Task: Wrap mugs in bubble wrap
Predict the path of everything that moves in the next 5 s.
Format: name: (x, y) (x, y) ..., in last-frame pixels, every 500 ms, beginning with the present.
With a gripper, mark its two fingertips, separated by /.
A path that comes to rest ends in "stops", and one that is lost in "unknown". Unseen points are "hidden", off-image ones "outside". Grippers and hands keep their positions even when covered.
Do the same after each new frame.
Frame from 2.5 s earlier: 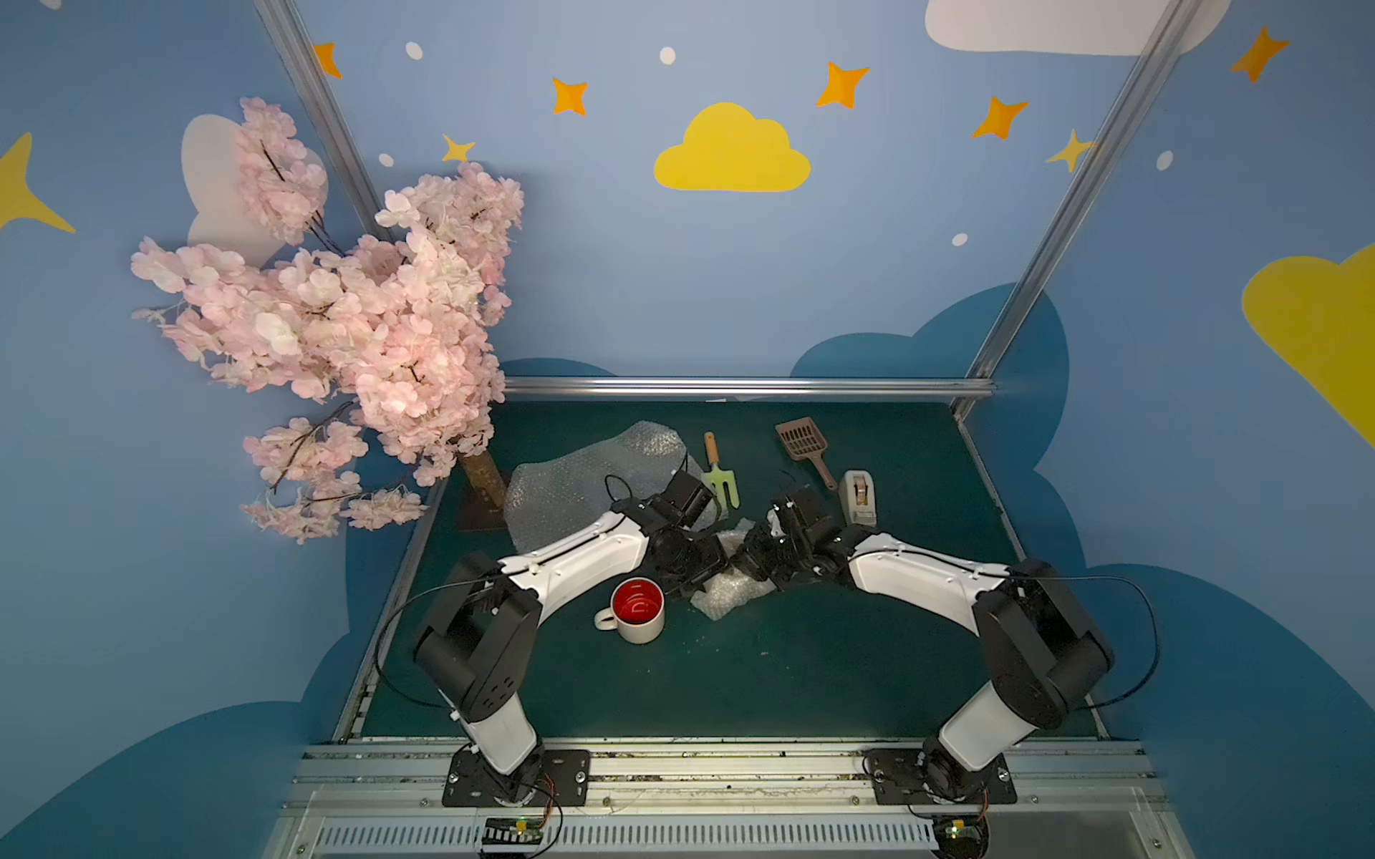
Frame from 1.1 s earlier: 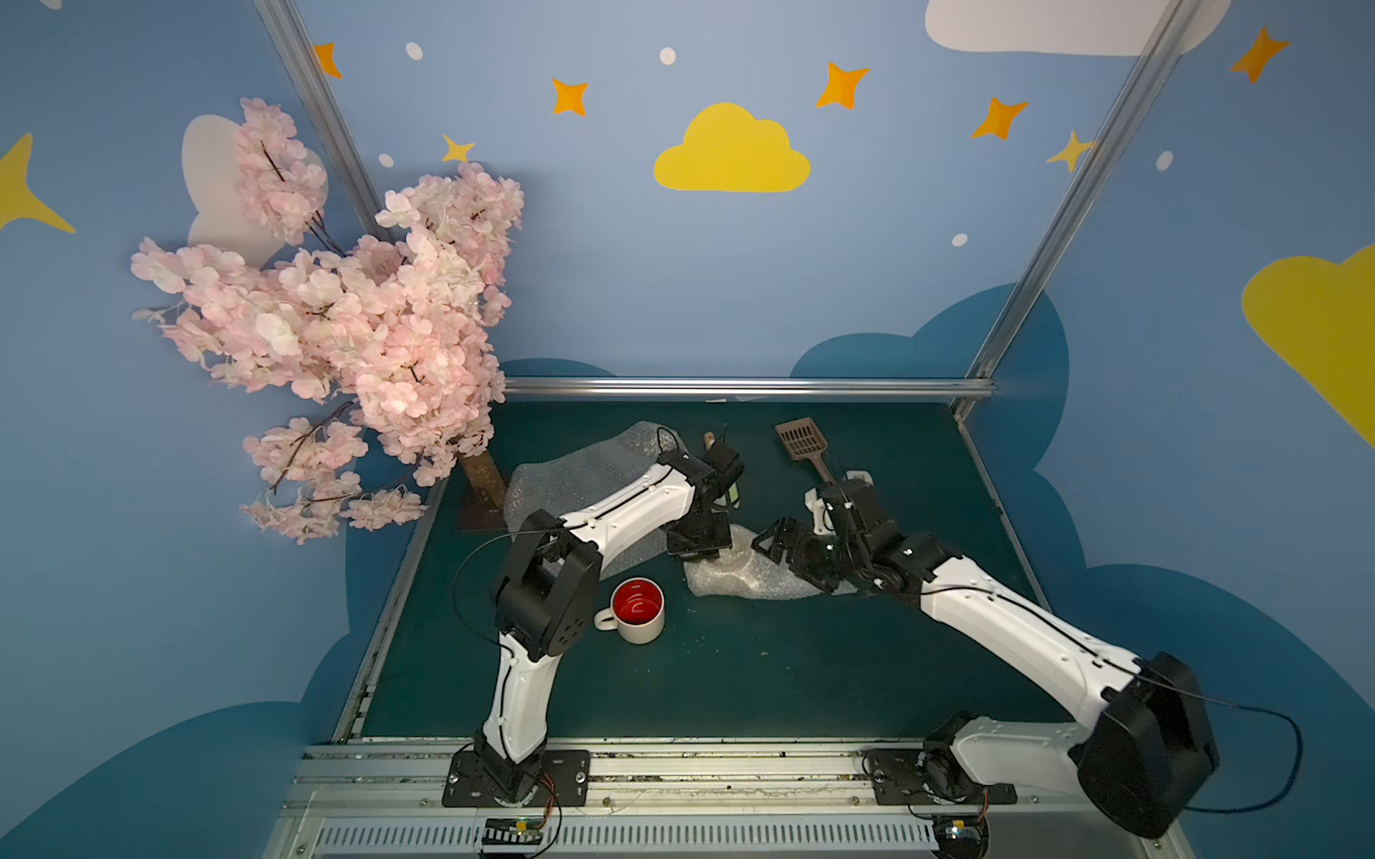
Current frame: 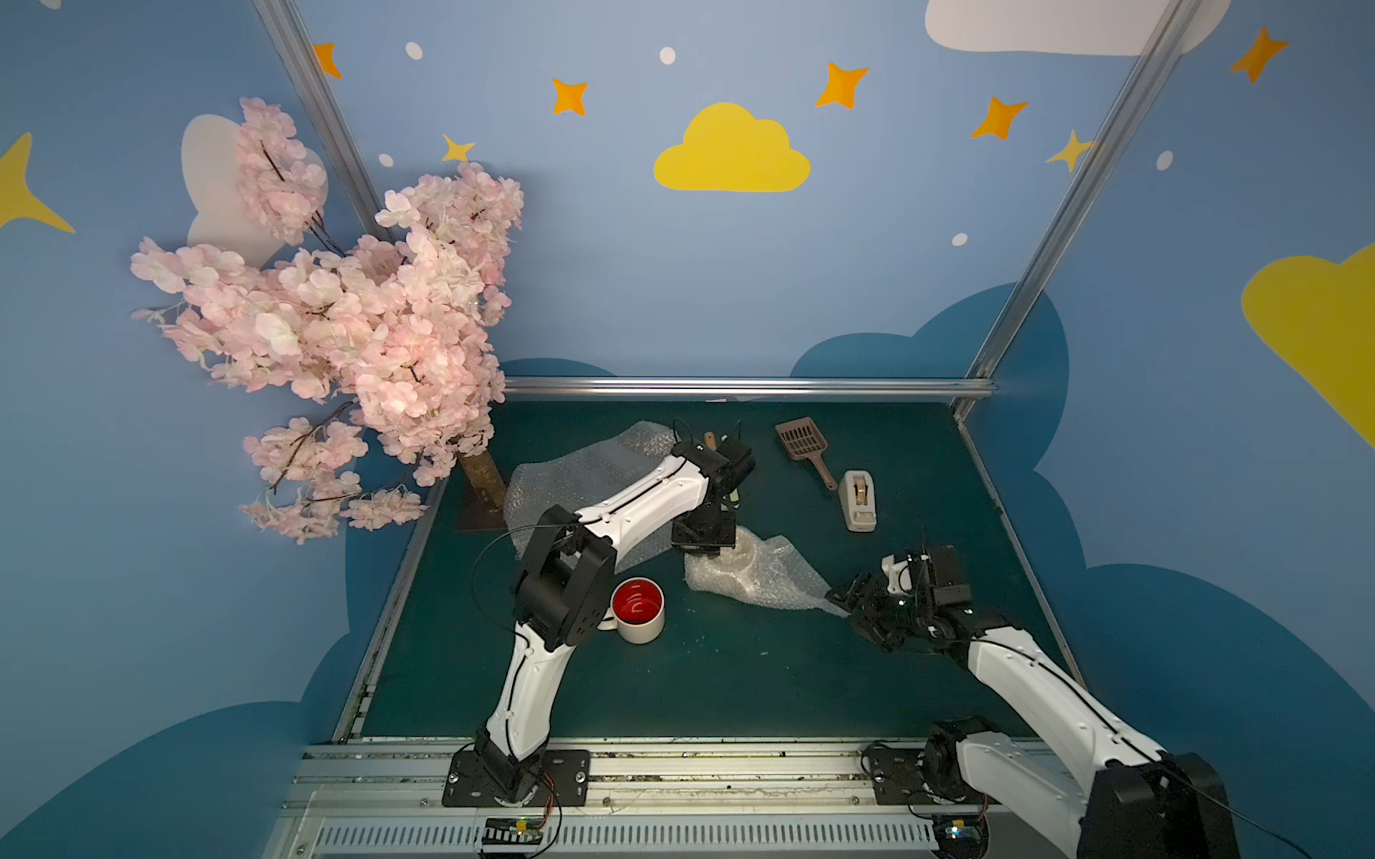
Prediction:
robot's left gripper: (703, 555)/(706, 555) (702, 554)/(705, 554) (711, 554)/(715, 555) (737, 562)/(740, 563) (738, 562)/(741, 563) (717, 547)/(745, 555) (696, 559)/(745, 561) (707, 580)/(752, 566) stops
robot's right gripper: (829, 595)/(850, 620) (826, 606)/(826, 606) (818, 576)/(818, 576) (782, 552)/(782, 552) (758, 559)/(758, 559) stops

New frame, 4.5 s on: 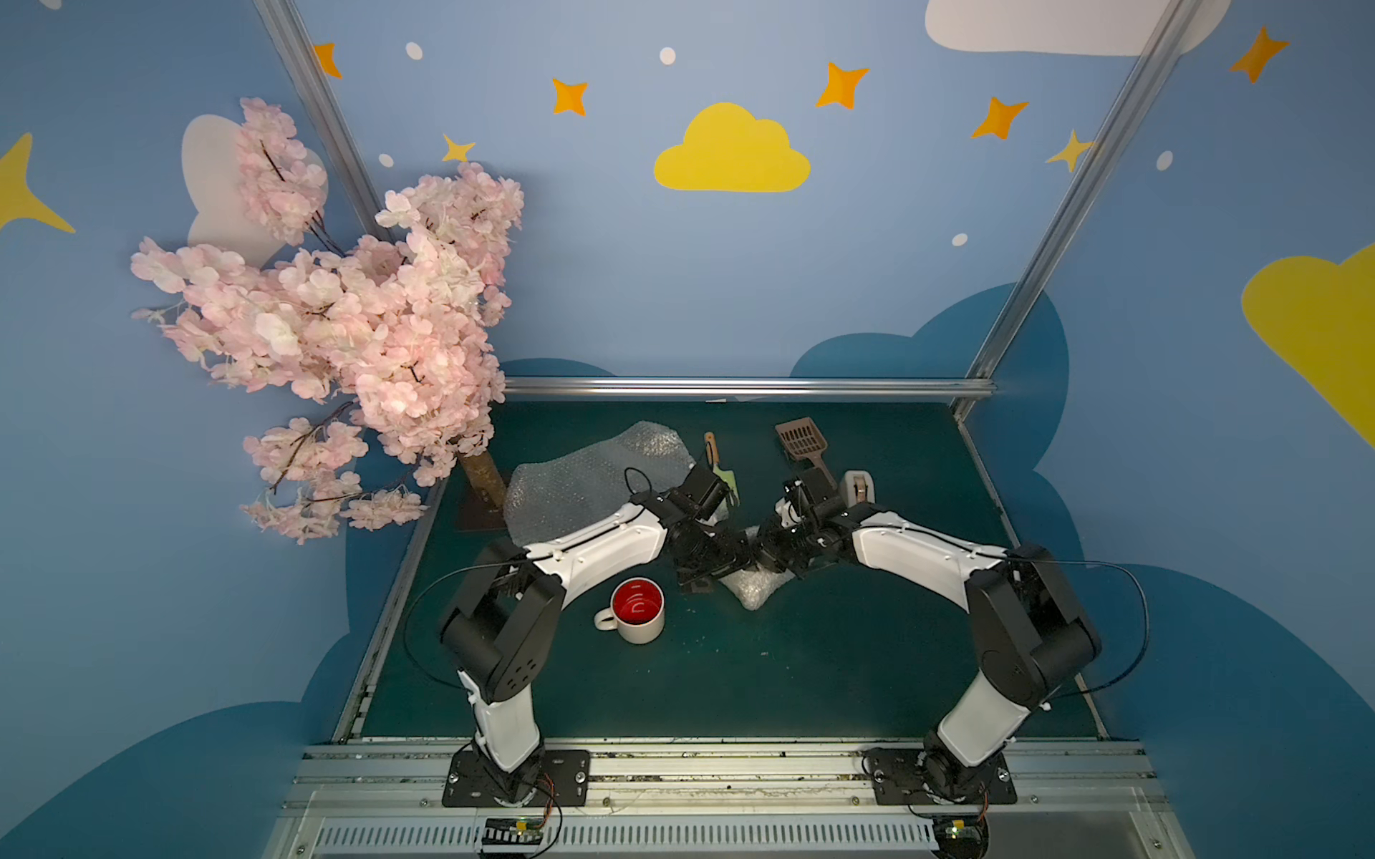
robot's left gripper: (713, 584)/(755, 565) (713, 577)/(750, 563) (728, 565)/(741, 561) (721, 553)/(730, 553) (718, 552)/(724, 552) (718, 552)/(724, 553) (718, 552)/(723, 553) (720, 555)/(725, 555) (715, 550)/(736, 552) (690, 543)/(727, 546) (702, 549)/(740, 549)
robot's right gripper: (748, 559)/(748, 559) (751, 558)/(751, 558) (746, 550)/(756, 556) (759, 534)/(788, 546) (781, 545)/(804, 551) (759, 553)/(781, 553) (759, 559)/(759, 559) (744, 553)/(744, 553) stops

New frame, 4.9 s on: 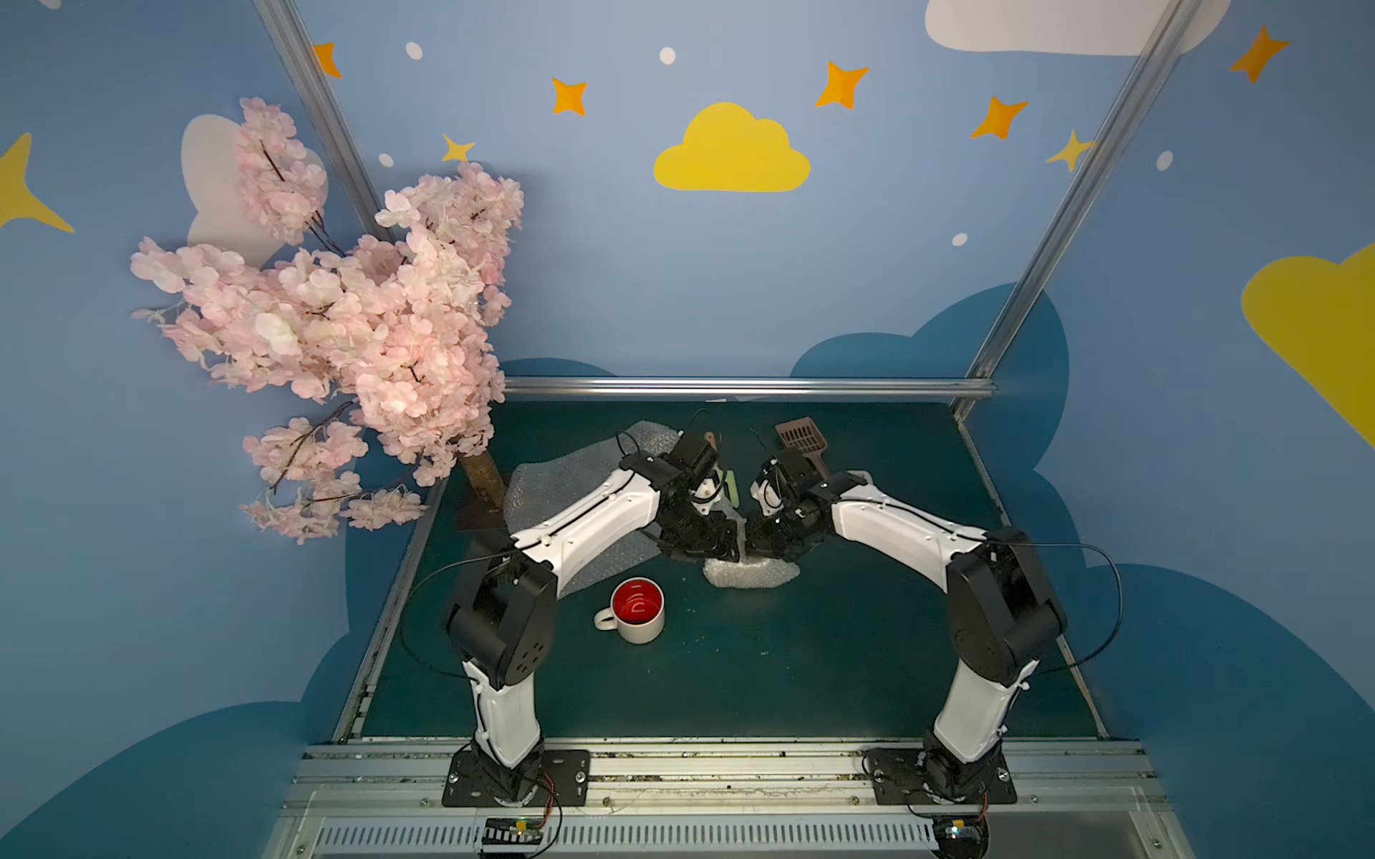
robot's right gripper: (747, 550)/(747, 550) (747, 550)/(747, 550) (745, 547)/(745, 547) (744, 521)/(771, 525) (825, 512)/(859, 522) (871, 488)/(895, 503) (861, 500)/(880, 511) (859, 489)/(875, 499) (850, 497)/(865, 506) stops

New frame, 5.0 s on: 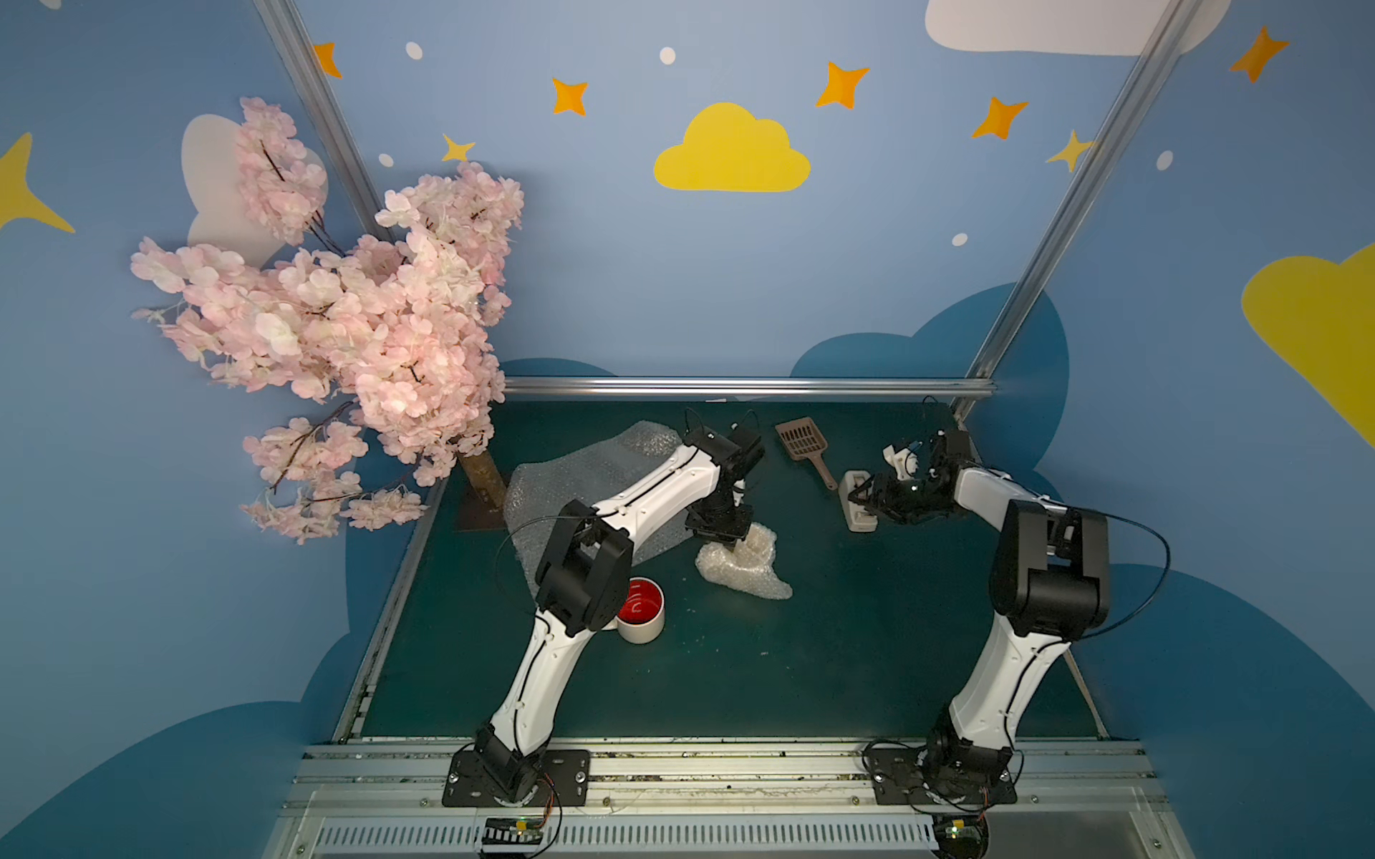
robot's right gripper: (851, 497)/(865, 507) (844, 498)/(856, 507) (839, 497)/(848, 507) (838, 500)/(847, 509) (843, 507)/(844, 507) (845, 501)/(845, 501) (851, 488)/(851, 488) (854, 479)/(854, 479) (852, 488)/(861, 504) (839, 495)/(850, 509) (837, 495)/(844, 505)

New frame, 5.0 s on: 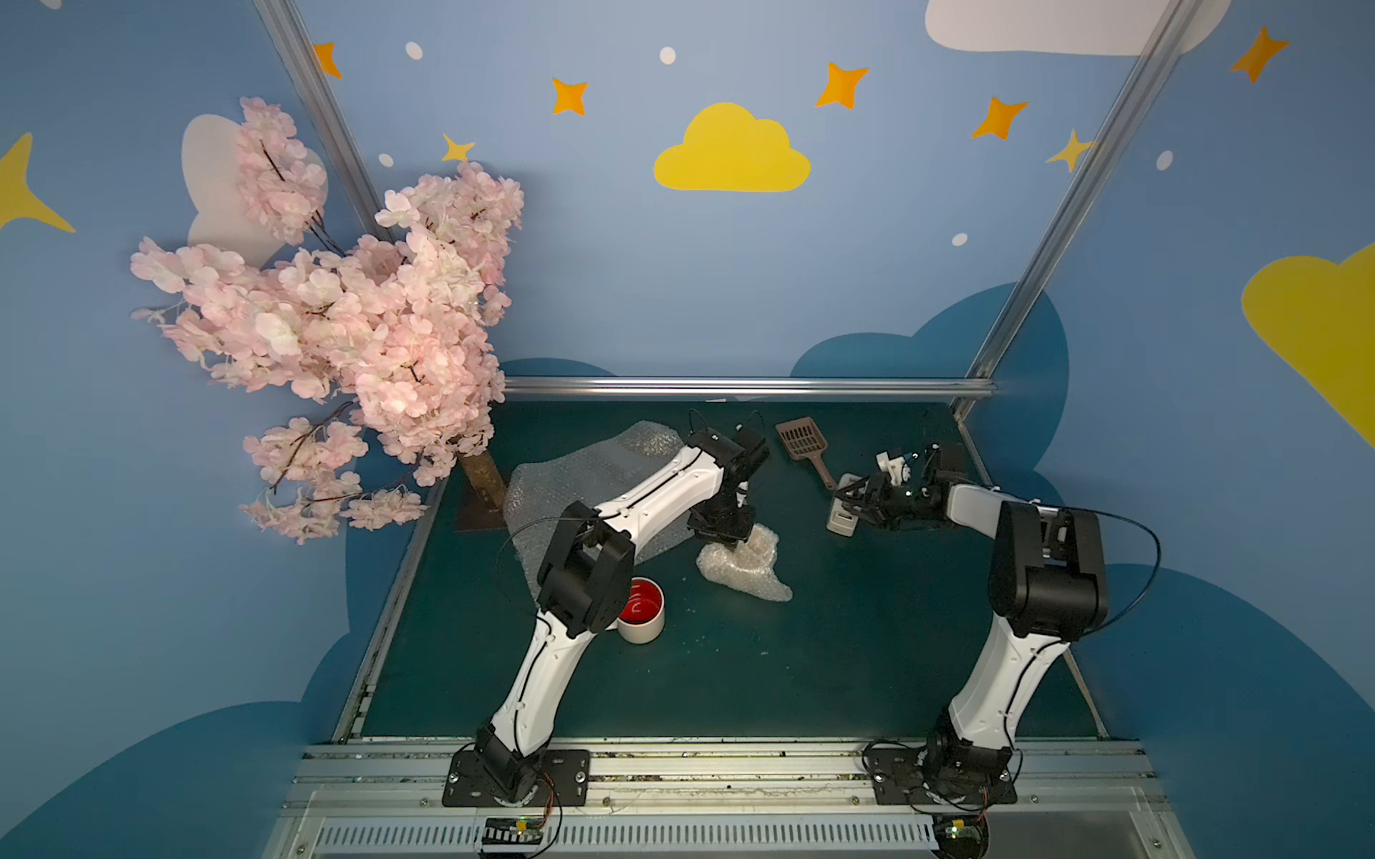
robot's right gripper: (837, 494)/(845, 505) (839, 493)/(843, 499) (841, 495)/(841, 495) (847, 479)/(847, 479) (849, 479)/(849, 479) (850, 477)/(850, 477) (833, 518)/(833, 518) (826, 529)/(826, 529) (828, 535)/(828, 535) stops

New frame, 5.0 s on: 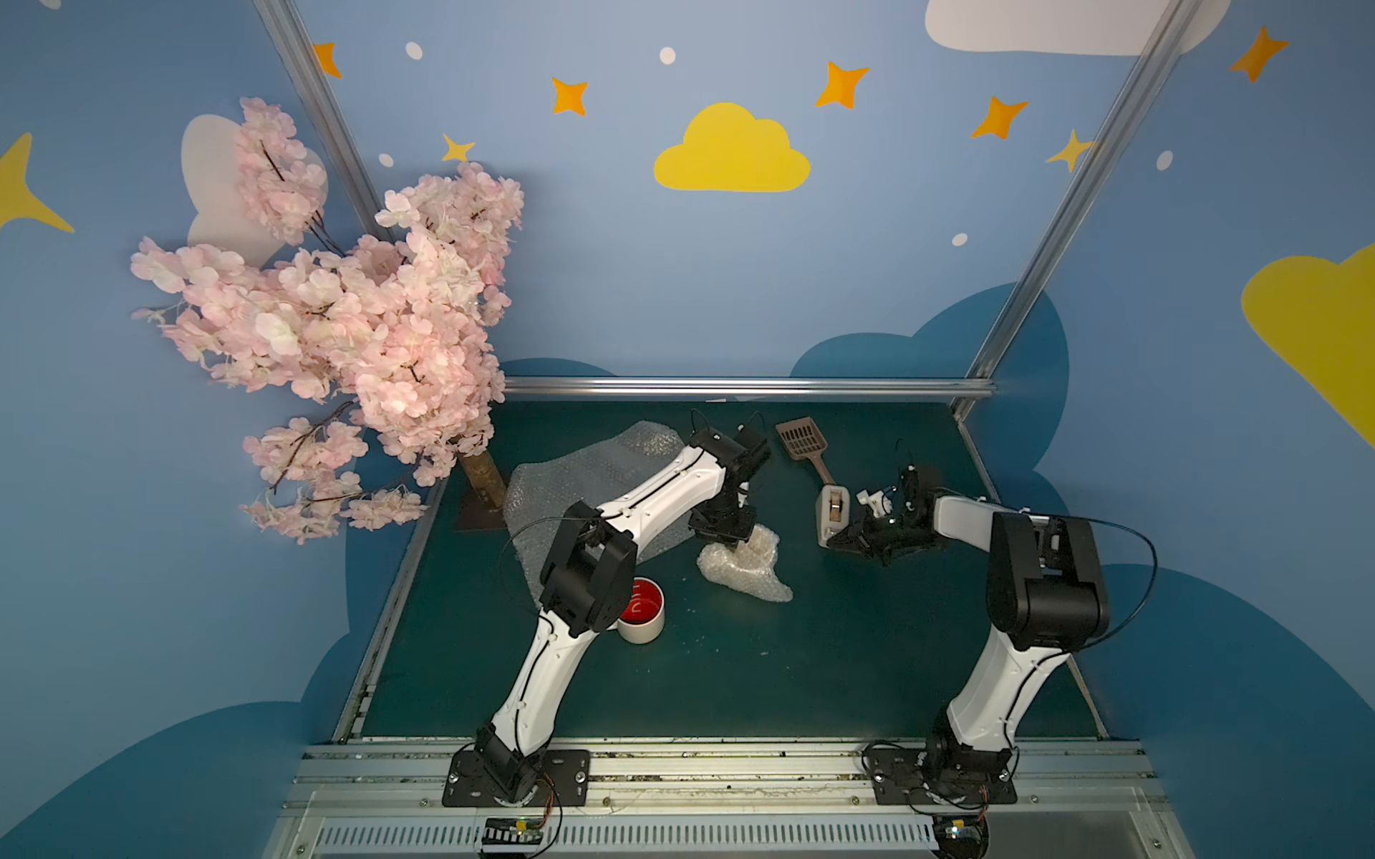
bubble-wrapped mug: (741, 563) (741, 563) (741, 563) (748, 565) (760, 560) (765, 559) stops
robot's left gripper: (723, 546)/(732, 548) (723, 546)/(732, 548) (724, 545)/(733, 547) (728, 548)/(737, 550) (739, 549)/(748, 550) (741, 550)/(750, 549) (742, 549)/(751, 548) (743, 550)/(754, 549) (743, 541)/(759, 541) stops
robot's right gripper: (831, 544)/(831, 544) (841, 537)/(841, 537) (857, 545)/(857, 545) (830, 513)/(830, 513) (784, 523)/(784, 523) (765, 523)/(765, 523) (758, 544)/(758, 544) (763, 548)/(763, 548) stops

